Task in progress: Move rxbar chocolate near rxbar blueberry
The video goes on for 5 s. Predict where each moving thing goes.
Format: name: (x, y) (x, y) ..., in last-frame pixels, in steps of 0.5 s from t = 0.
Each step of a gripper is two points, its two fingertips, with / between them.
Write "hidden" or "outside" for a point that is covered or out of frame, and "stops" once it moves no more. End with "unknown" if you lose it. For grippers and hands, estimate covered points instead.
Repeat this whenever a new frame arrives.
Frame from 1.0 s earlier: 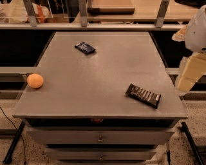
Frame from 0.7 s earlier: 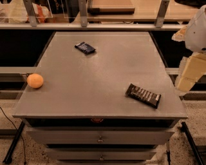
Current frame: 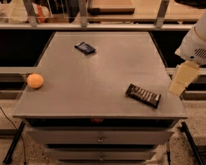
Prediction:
black chocolate rxbar: (143, 96) (143, 96) (143, 96) (143, 96) (143, 96) (143, 95) (144, 94) (146, 92) (151, 81) (156, 69) (149, 63)
robot gripper: (173, 96)/(177, 53) (163, 103)/(172, 64) (156, 109)/(166, 75) (149, 113)/(157, 83) (144, 112)/(151, 85) (144, 108)/(150, 87) (145, 101)/(148, 92) (148, 98)/(151, 89) (153, 87)/(156, 79) (157, 76)/(160, 67) (151, 70)/(153, 62)

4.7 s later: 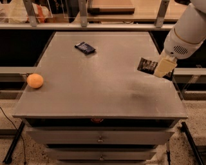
black chocolate rxbar: (156, 69) (145, 61) (131, 51) (115, 43) (103, 42) (99, 42) (100, 41) (102, 39) (104, 40) (106, 44) (106, 47)
robot gripper: (157, 76)/(160, 67) (147, 67)/(150, 59) (134, 57)/(135, 49) (118, 49)/(120, 42) (106, 47)/(108, 41) (102, 47)/(104, 40) (102, 45)/(103, 39) (103, 44)/(105, 38) (105, 43)/(107, 37) (106, 45)/(109, 35) (105, 49)/(109, 33)

